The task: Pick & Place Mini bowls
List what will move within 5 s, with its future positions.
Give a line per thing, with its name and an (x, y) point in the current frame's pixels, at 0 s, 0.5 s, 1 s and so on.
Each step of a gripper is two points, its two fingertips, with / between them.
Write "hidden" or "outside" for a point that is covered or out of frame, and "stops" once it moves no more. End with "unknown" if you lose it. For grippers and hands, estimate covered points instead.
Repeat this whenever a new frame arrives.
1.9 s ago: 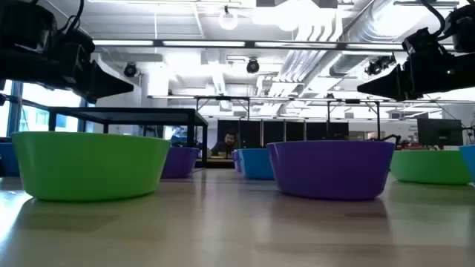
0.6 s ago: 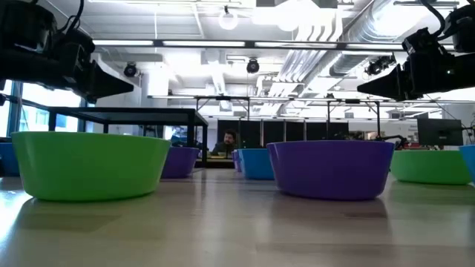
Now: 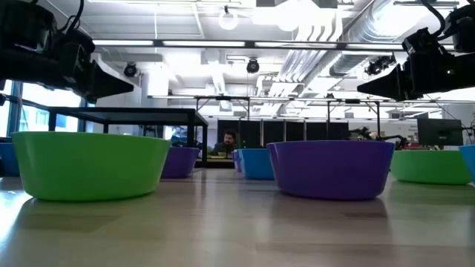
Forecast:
blue bowl: (27, 159) (27, 159) (27, 159) (27, 159) (27, 159) (27, 159) (27, 159) (27, 159) (45, 152) (132, 76) (175, 84)
robot's left gripper: (132, 92)/(132, 92) (132, 91)/(132, 91) (128, 58)/(128, 58) (133, 74)/(133, 72) (131, 94)/(131, 94) (90, 98)/(91, 96) (69, 127)/(71, 126) (55, 154)/(57, 155) (54, 158)/(54, 158) (153, 57)/(153, 56) (185, 79)/(185, 79)

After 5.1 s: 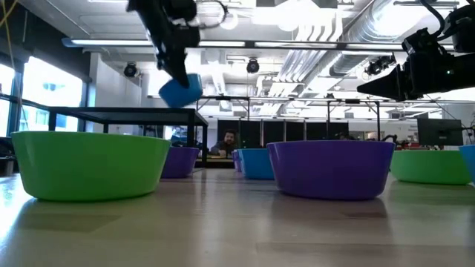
blue bowl: (181, 90) (181, 102) stops
robot's left gripper: (187, 88)/(187, 88) (186, 104)/(186, 104) (185, 104)/(186, 104) (196, 75)/(199, 75) (195, 23)/(195, 22) (180, 24)/(180, 24) (179, 30)/(179, 29) (173, 57)/(173, 56) (163, 69)/(163, 68) (161, 100)/(161, 100) (150, 116)/(140, 108)

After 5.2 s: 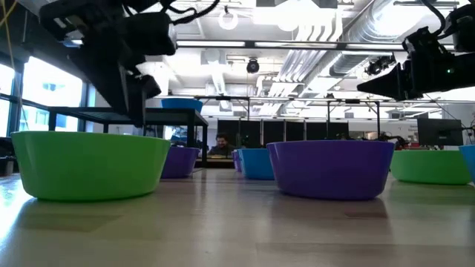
green bowl: (91, 165) (89, 165) (99, 118) (131, 70) (142, 78) (140, 91) (132, 95) (127, 99) stops
robot's left gripper: (141, 125)/(126, 114) (133, 159)/(123, 152) (123, 119)/(123, 119) (144, 65)/(144, 65) (119, 85)/(119, 85) (126, 87)/(126, 87) (117, 90)/(117, 90) (113, 91)/(117, 91) (126, 68)/(128, 68) (142, 79)/(143, 79) (132, 90)/(136, 89)
robot's right gripper: (359, 87)/(359, 87) (358, 81)/(358, 81) (358, 81)/(358, 81) (359, 80)/(359, 80) (358, 77)/(358, 77) (359, 75)/(359, 75) stops

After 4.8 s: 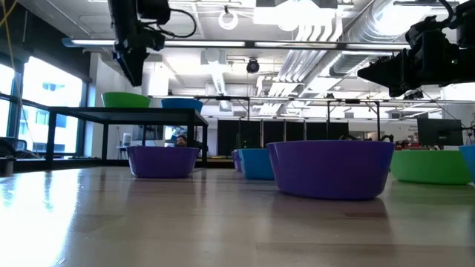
robot's left gripper: (135, 85)/(139, 85) (125, 102)/(128, 102) (129, 102)/(129, 102) (134, 102)/(134, 102) (138, 101)/(140, 101) (151, 90)/(154, 89) (158, 73)/(161, 71) (194, 44)/(195, 41) (198, 35)/(198, 32) (178, 68)/(175, 62) (166, 124)/(162, 124)
robot's right gripper: (359, 73)/(359, 73) (359, 73)/(359, 73) (359, 74)/(359, 74) (359, 74)/(359, 74) (359, 78)/(359, 78) (359, 82)/(359, 82) (360, 82)/(360, 82) (359, 67)/(359, 67) (359, 65)/(359, 65) (360, 62)/(360, 62) (361, 61)/(361, 61)

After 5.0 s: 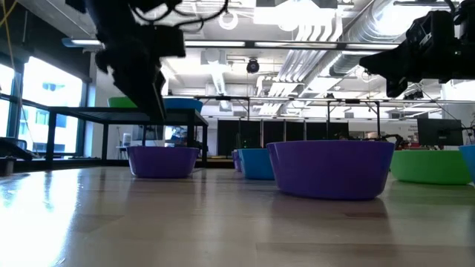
purple bowl: (163, 162) (161, 161) (157, 162) (157, 162) (157, 162) (157, 162) (157, 162) (157, 127) (140, 77) (134, 85) (136, 96)
robot's left gripper: (166, 124)/(162, 124) (163, 161)/(157, 165) (167, 168)/(161, 170) (164, 169)/(163, 169) (178, 145)/(178, 145) (172, 130)/(168, 127) (158, 165)/(154, 166) (156, 143)/(156, 143) (143, 61)/(143, 61) (143, 82)/(143, 82) (143, 95)/(143, 95)
robot's right gripper: (361, 61)/(361, 61) (362, 53)/(362, 53) stops

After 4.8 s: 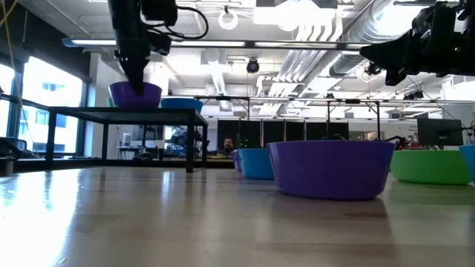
robot's left gripper: (140, 94)/(140, 94) (146, 94)/(146, 94) (186, 63)/(187, 63) (214, 53)/(214, 53) (219, 38)/(219, 38) (218, 49)/(218, 49) (224, 51)/(224, 51) (220, 62)/(220, 62) (217, 67)/(217, 67) (217, 63)/(217, 63) (217, 61)/(217, 61)
robot's right gripper: (361, 51)/(361, 51) (361, 54)/(361, 54) (360, 66)/(360, 66) (357, 71)/(357, 71) (356, 85)/(356, 85) (353, 83)/(353, 83) (352, 92)/(352, 92) (351, 89)/(351, 90) (417, 116)/(420, 118) (409, 140)/(411, 140) (415, 159)/(416, 160)

